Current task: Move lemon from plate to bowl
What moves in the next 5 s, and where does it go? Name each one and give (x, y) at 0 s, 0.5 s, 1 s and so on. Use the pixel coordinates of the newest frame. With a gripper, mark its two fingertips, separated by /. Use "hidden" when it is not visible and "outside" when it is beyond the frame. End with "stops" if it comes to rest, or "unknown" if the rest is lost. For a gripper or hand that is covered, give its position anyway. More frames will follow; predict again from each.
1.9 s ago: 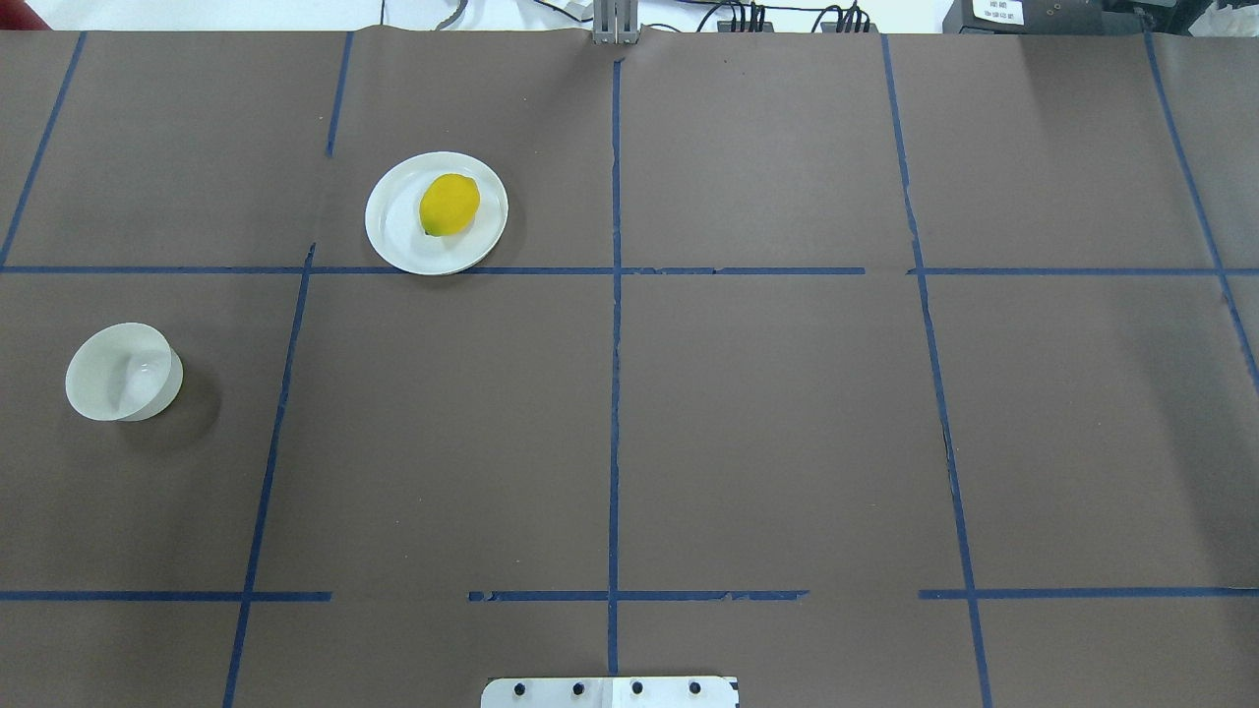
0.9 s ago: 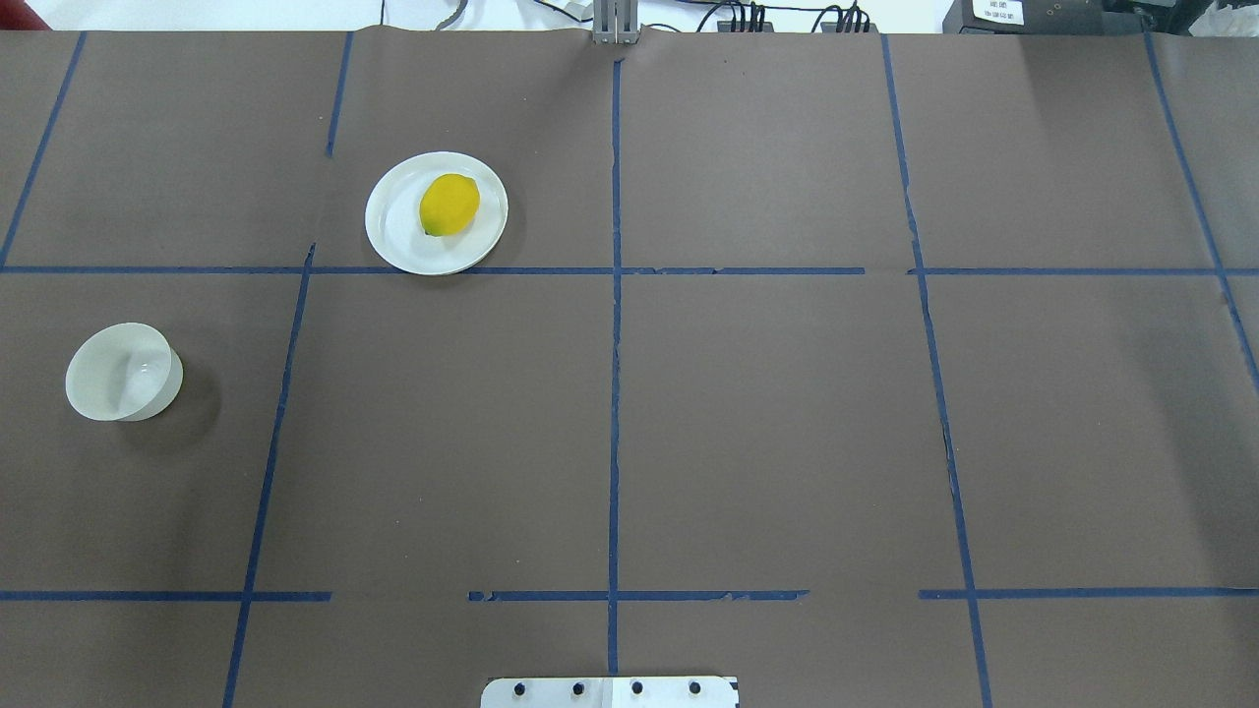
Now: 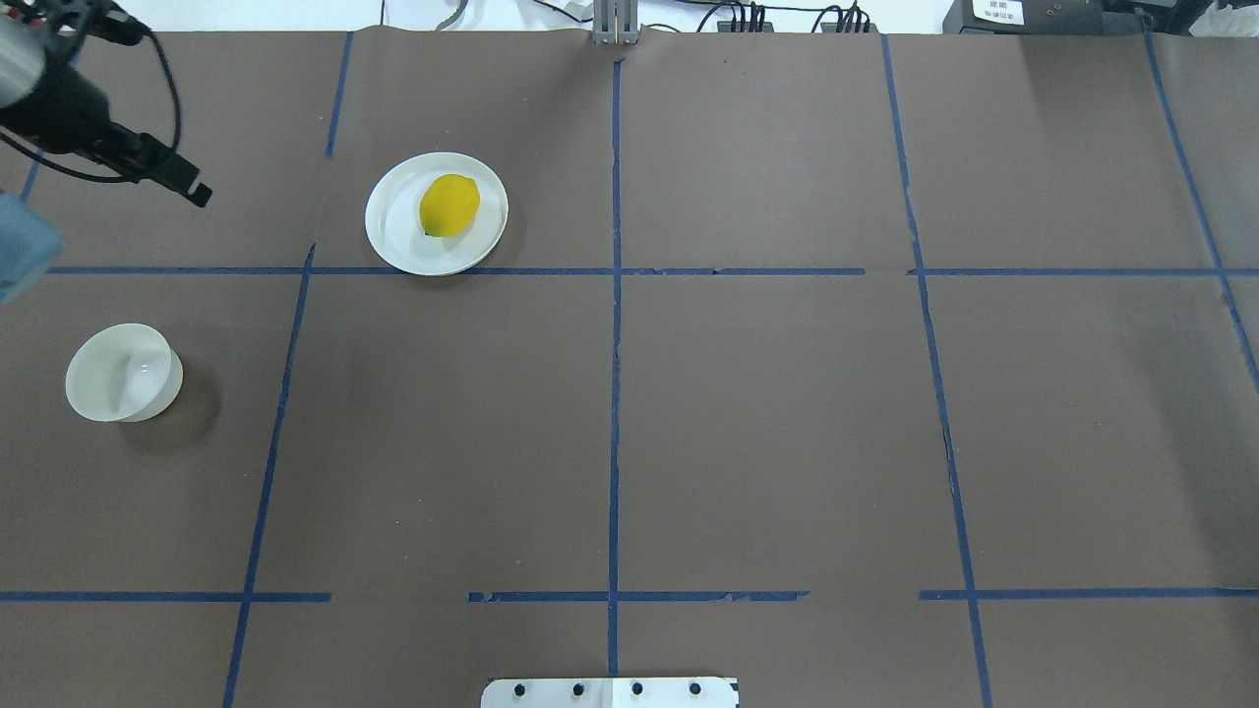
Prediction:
yellow lemon: (449, 205) (449, 205) (449, 205) (449, 205) (449, 205) (448, 205) (446, 205) (442, 205) (375, 223) (307, 241) (234, 267)
robot's left gripper: (146, 177)/(205, 200) (285, 144)/(345, 179) (366, 154)/(423, 186) (407, 176)/(462, 206) (419, 188)/(473, 219) (420, 189)/(472, 220) (421, 187)/(473, 217) (423, 184)/(472, 212) (432, 186)/(470, 205) (389, 167)/(435, 184) (216, 255)/(266, 273)

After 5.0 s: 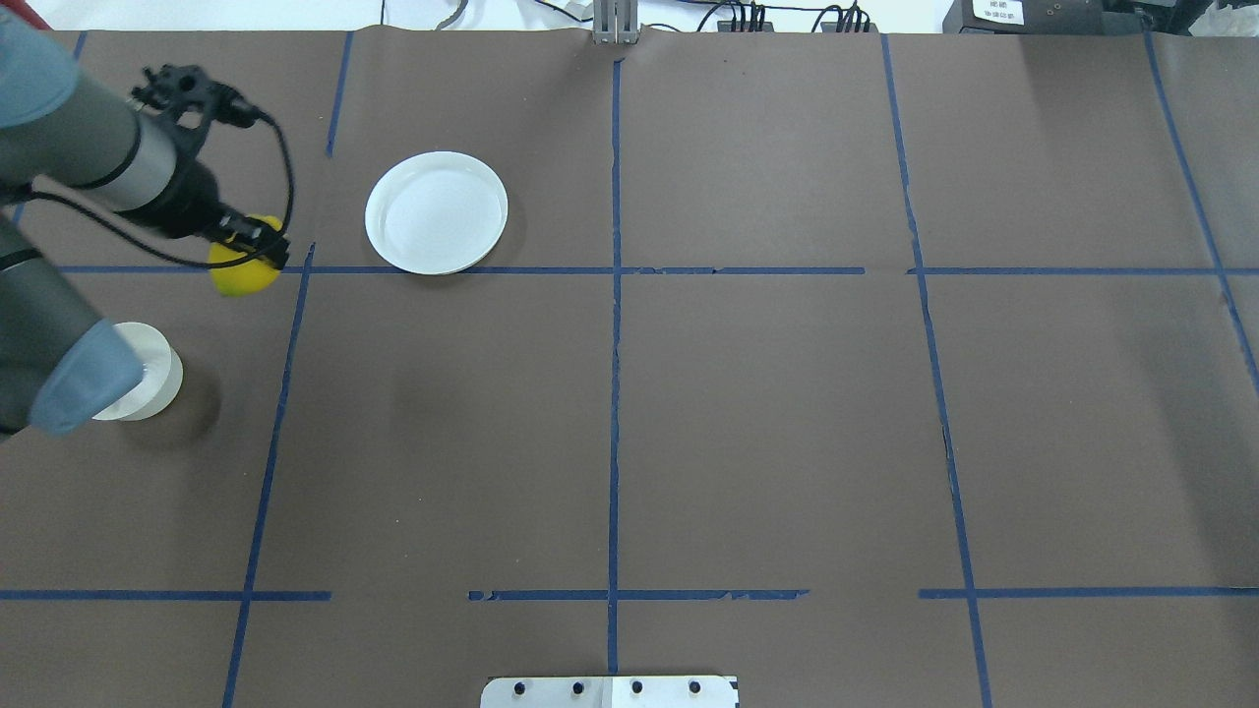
yellow lemon: (246, 258) (114, 359) (103, 373) (105, 376) (109, 374) (114, 377) stops
robot's left gripper: (237, 241)/(286, 259) (97, 346)/(151, 361) (83, 366)/(136, 379) (96, 362)/(147, 375) (101, 359)/(151, 373) (102, 357)/(153, 371) (79, 336)/(142, 353) outside/(10, 288) outside outside outside

